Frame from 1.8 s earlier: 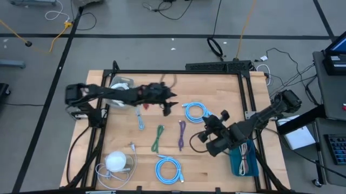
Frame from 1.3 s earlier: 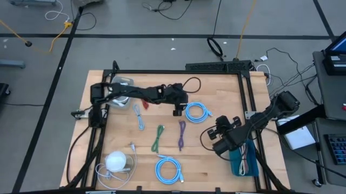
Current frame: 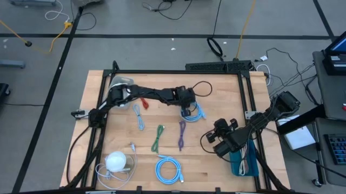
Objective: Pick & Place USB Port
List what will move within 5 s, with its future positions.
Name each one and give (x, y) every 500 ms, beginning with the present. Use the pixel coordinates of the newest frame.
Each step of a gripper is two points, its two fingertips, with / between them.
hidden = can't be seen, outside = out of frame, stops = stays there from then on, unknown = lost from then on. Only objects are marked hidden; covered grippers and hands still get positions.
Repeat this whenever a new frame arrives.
coiled blue cable: (192, 112) (168, 104) (144, 96) (132, 93) (128, 92) (124, 92) (121, 92) (118, 93) stops
robot's left gripper: (187, 101)/(187, 102) (160, 76)/(161, 77) (126, 86)/(127, 87) (109, 86)/(110, 87) (103, 89)/(104, 89) (107, 92)/(108, 92) (103, 91)/(108, 93) (106, 91)/(113, 93) (129, 89)/(136, 93) (139, 97)/(145, 103) (145, 97)/(142, 103)
robot's right gripper: (214, 123)/(214, 123) (212, 123)/(212, 123) (210, 120)/(210, 120) (206, 119)/(206, 119) (205, 121)/(205, 121) stops

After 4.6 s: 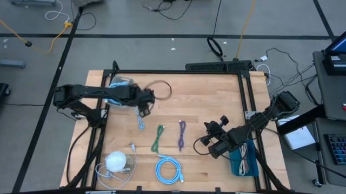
red cable bundle: (142, 99) (142, 99) (142, 99) (142, 99) (145, 99) (151, 99) (157, 99) (176, 110) (177, 126) (176, 127) (176, 129)
robot's left gripper: (142, 97)/(145, 104) (144, 95)/(140, 102) (136, 93)/(132, 100) (146, 95)/(141, 101) (143, 94)/(139, 100) (141, 98)/(138, 103) (158, 104)/(158, 104) (178, 111)/(178, 112) (178, 127)/(178, 127) stops
robot's right gripper: (204, 122)/(204, 122) (204, 123)/(204, 123) (204, 123)/(204, 123) (202, 124)/(202, 124) (202, 124)/(202, 124) (202, 125)/(202, 125) (201, 124)/(201, 124) (201, 115)/(202, 114) (180, 121)/(183, 114) (180, 132)/(181, 123) (180, 131)/(181, 122)

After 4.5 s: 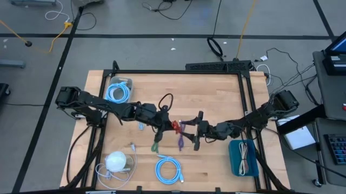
red cable bundle: (176, 127) (176, 129) (175, 131) (174, 134) (182, 130) (218, 137) hidden hidden hidden hidden hidden
robot's left gripper: (177, 128)/(177, 129) (178, 128)/(178, 129) (178, 130)/(178, 131) (176, 134)/(176, 135) (160, 141)/(159, 145) (157, 143)/(156, 146) (156, 142)/(155, 145) (157, 145)/(156, 149) stops
robot's right gripper: (180, 132)/(181, 123) (180, 131)/(181, 122) (179, 129)/(180, 122) (173, 131)/(173, 130) (181, 129)/(181, 128) (217, 134)/(217, 134) (242, 143)/(242, 143) (241, 153)/(241, 153) (243, 152)/(247, 151) (221, 135)/(225, 134) (193, 132)/(197, 130)

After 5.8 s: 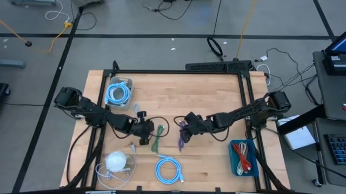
purple cable bundle: (182, 135) (182, 135) (182, 135) (182, 135) (179, 136) (182, 132) (215, 136) hidden hidden (245, 158) (245, 158)
robot's left gripper: (152, 128)/(152, 128) (165, 138)/(165, 138) (164, 139)/(164, 139) (162, 139)/(162, 139) (161, 139)/(161, 140) (161, 139)/(161, 139) stops
robot's right gripper: (179, 131)/(182, 128) (183, 134)/(186, 131) (187, 138)/(190, 136) (182, 133)/(185, 131) (176, 136)/(179, 134) (180, 132)/(180, 132) (214, 134)/(214, 134) (239, 149)/(239, 149) (244, 155)/(244, 155) (247, 155)/(248, 155) (244, 148)/(248, 147)

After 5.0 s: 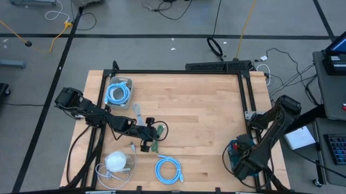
green cable bundle: (158, 138) (158, 138) (158, 138) (158, 138) (158, 138) (159, 138) (167, 135) (174, 133) (180, 131) (182, 134) (182, 134)
robot's left gripper: (160, 137)/(159, 138) (154, 135)/(154, 135) (152, 121)/(153, 125) (149, 127)/(151, 132) (155, 135)/(157, 140) (156, 135)/(159, 140) (164, 132)/(164, 132) (175, 124)/(175, 124) (179, 130)/(179, 130) (179, 135)/(179, 135) (179, 134)/(179, 134)
robot's right gripper: (244, 148)/(248, 147) (206, 127)/(209, 125) (201, 114)/(204, 112) (205, 116)/(207, 114) (203, 116)/(206, 114) (203, 116)/(206, 114) (199, 117)/(202, 115) (195, 116)/(197, 114) (186, 133)/(186, 129) (183, 137)/(183, 132) (180, 136)/(180, 132)

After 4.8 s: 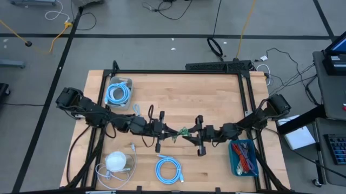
green cable bundle: (182, 134) (182, 135) (194, 126) (208, 133) (222, 144) (236, 156) (237, 157) stops
robot's left gripper: (179, 133)/(179, 134) (179, 135)/(179, 135) (162, 135)/(161, 141) (155, 134)/(156, 139) (155, 134)/(155, 138) (155, 134)/(156, 139) (158, 145)/(156, 150) (161, 152)/(159, 157) (168, 151)/(166, 156) (169, 156)/(167, 161) (170, 156)/(168, 163)
robot's right gripper: (183, 136)/(183, 132) (179, 135)/(179, 132) (185, 124)/(185, 124) (222, 133)/(223, 133) (243, 153)/(243, 153) (241, 153)/(245, 152) (221, 139)/(225, 137) (200, 124)/(204, 119) (202, 118)/(206, 115) stops

